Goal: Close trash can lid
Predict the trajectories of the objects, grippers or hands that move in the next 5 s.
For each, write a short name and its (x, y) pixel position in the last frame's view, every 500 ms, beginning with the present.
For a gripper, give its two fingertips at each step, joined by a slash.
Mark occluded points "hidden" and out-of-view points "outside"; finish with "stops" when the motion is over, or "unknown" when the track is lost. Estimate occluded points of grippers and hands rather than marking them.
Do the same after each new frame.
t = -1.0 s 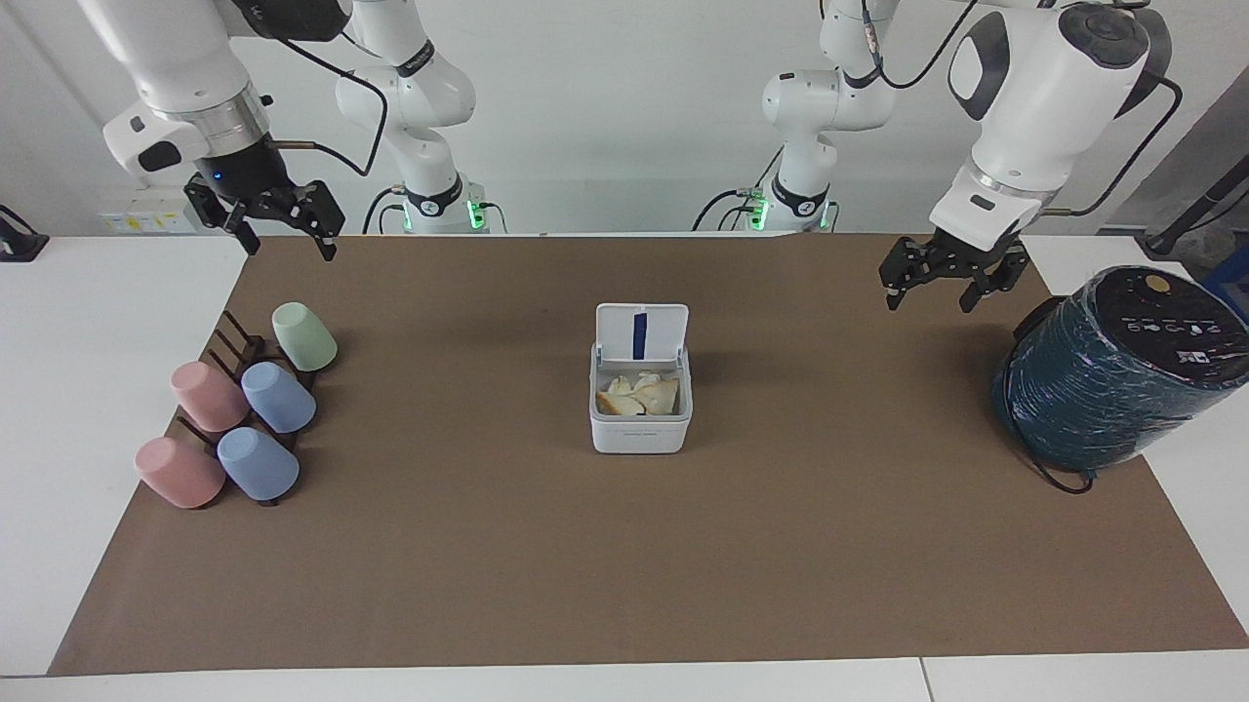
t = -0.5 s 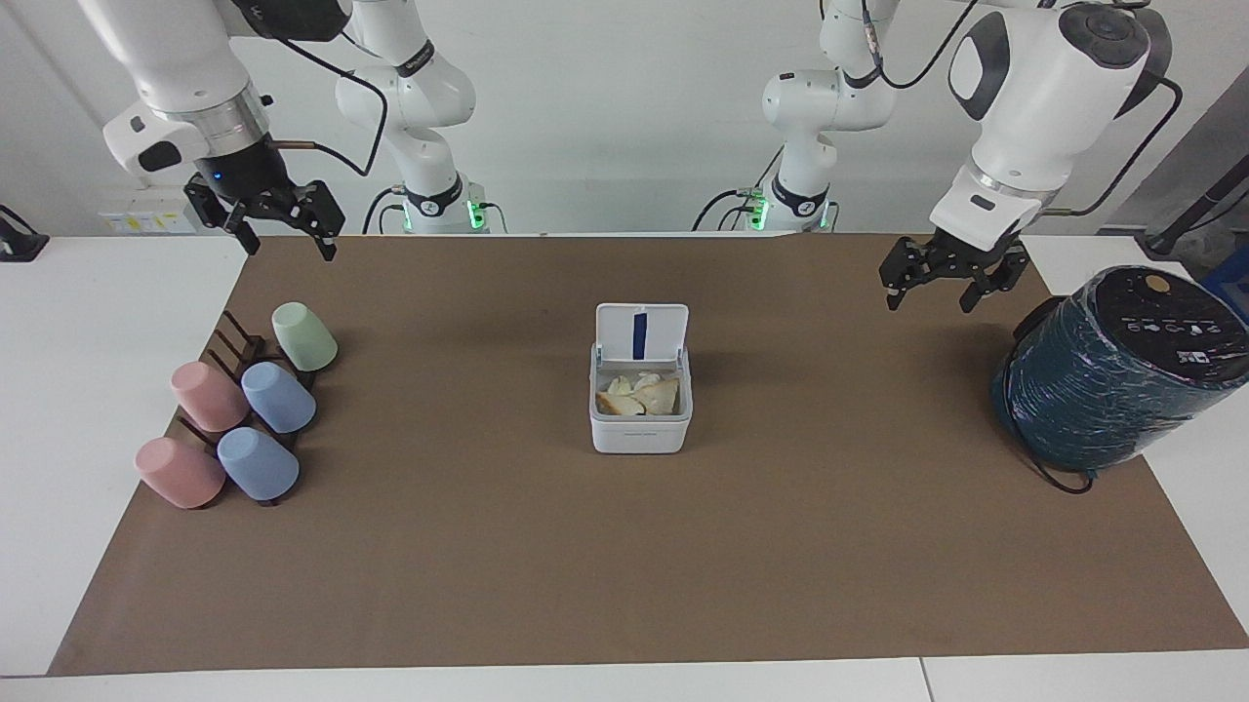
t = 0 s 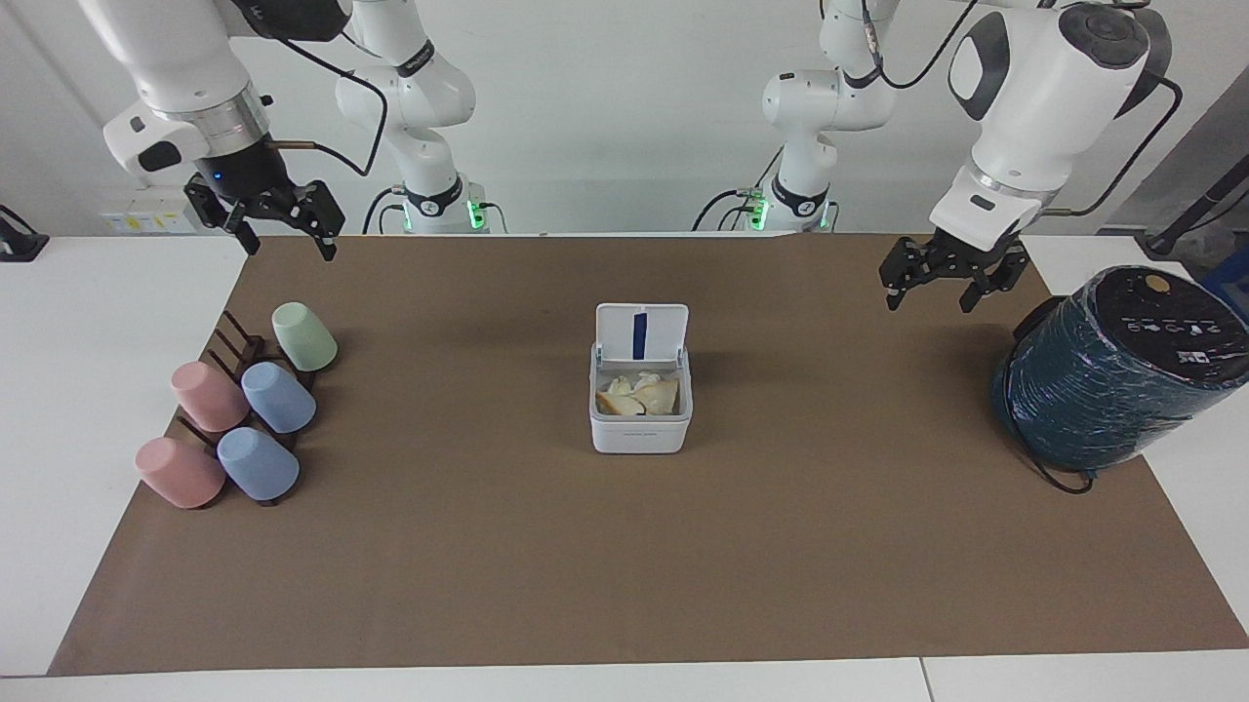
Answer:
white trash can lid: (640, 331) (640, 331) (640, 331) (640, 331) (640, 331) (640, 332) (640, 334) (640, 346) (640, 356) (640, 369) (640, 378)
robot's left gripper: (899, 304)/(967, 305) (901, 309)/(945, 308) (849, 303)/(850, 302) (753, 294)/(753, 294) (688, 282)/(689, 282) (654, 287)/(655, 287) (646, 317)/(646, 317) (645, 347)/(646, 347) (646, 363)/(646, 363) (645, 376)/(646, 376) (644, 386)/(644, 386)

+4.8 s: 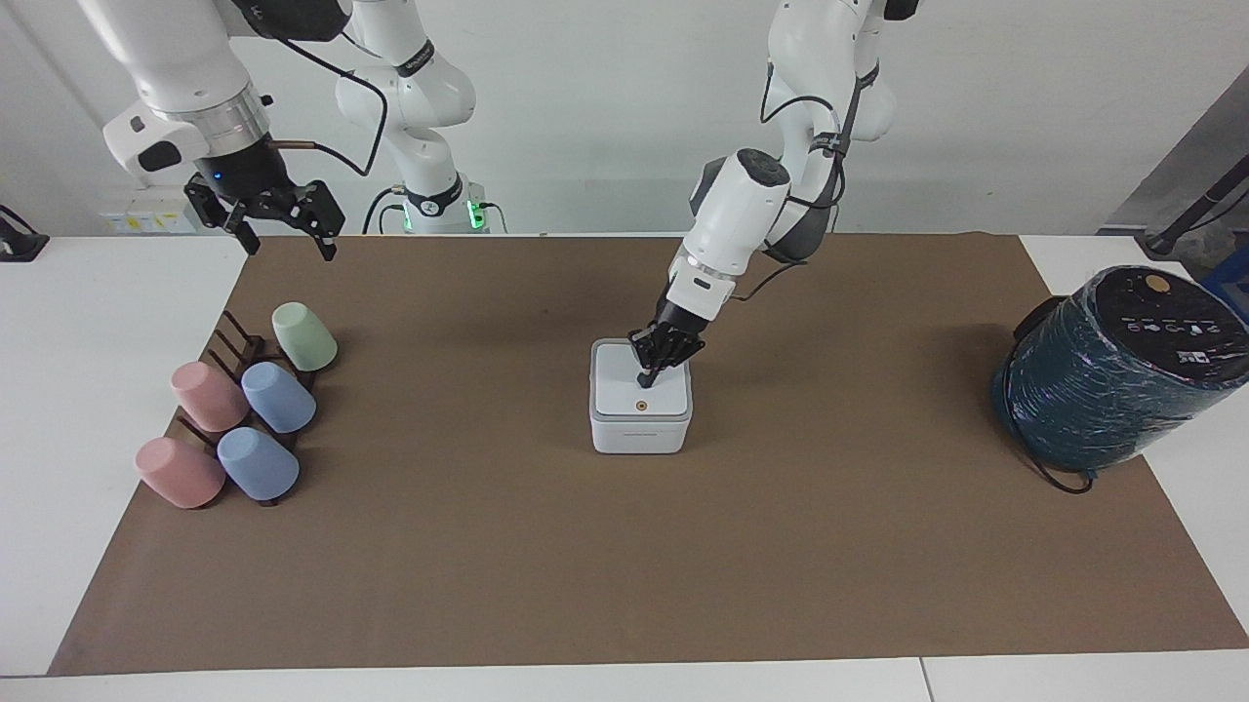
robot's left gripper: (644, 385)/(645, 385) (644, 388)/(644, 387) (643, 390)/(644, 390) (644, 390)/(645, 390) (742, 365)/(742, 365) (898, 321)/(899, 321) (937, 304)/(937, 304) (916, 301)/(966, 302) (910, 296)/(976, 298) stops

